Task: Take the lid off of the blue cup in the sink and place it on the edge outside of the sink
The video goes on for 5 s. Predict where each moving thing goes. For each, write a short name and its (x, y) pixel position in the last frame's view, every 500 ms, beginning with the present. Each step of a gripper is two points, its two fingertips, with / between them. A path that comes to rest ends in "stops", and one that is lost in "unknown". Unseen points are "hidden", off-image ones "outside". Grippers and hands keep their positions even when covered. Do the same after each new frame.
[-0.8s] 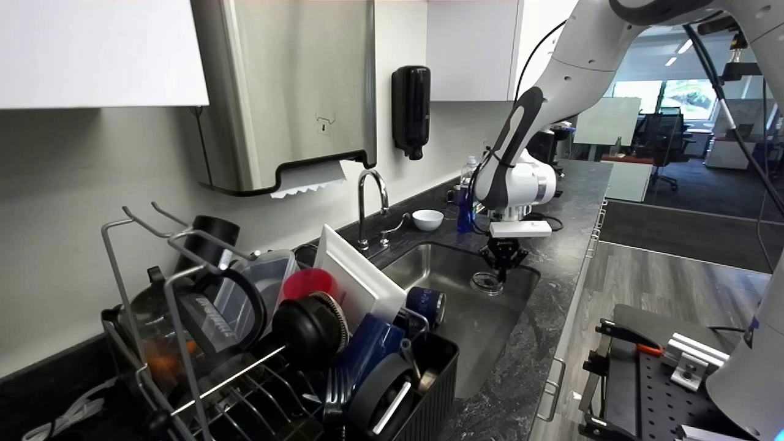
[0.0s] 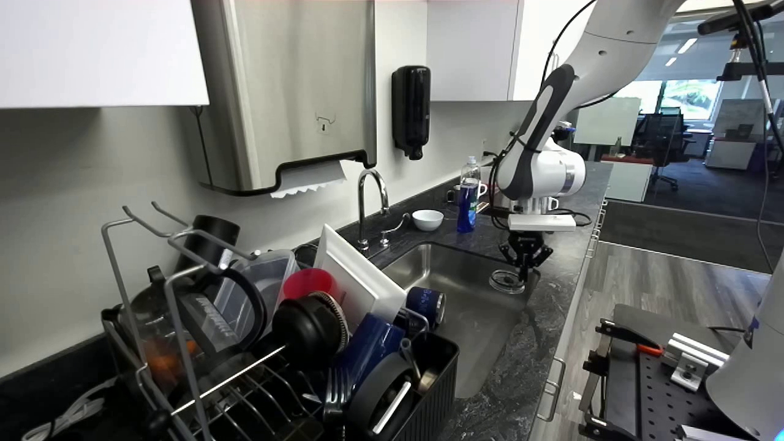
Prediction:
clear round plastic lid: (507, 282) (516, 286) (525, 291) (533, 295) (539, 297) stops
gripper: (524, 279)/(521, 279) (533, 284)/(531, 284) (545, 288)/(542, 288) (551, 293)/(549, 292) (559, 296)/(556, 296) (574, 298)/(552, 296) (588, 299)/(546, 296) (594, 300)/(553, 296) (590, 291)/(549, 285) (581, 278)/(542, 271) (574, 261)/(536, 256)

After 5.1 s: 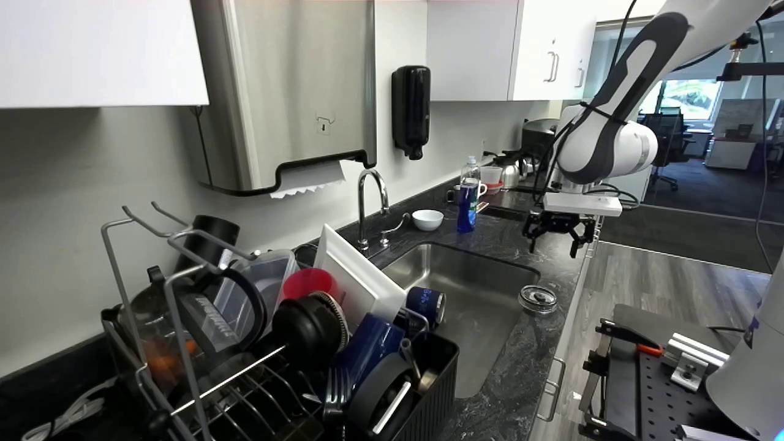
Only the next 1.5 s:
gripper: (570, 255)/(532, 251) (548, 230)/(515, 232) (524, 211)/(493, 217) (509, 208)/(483, 220)

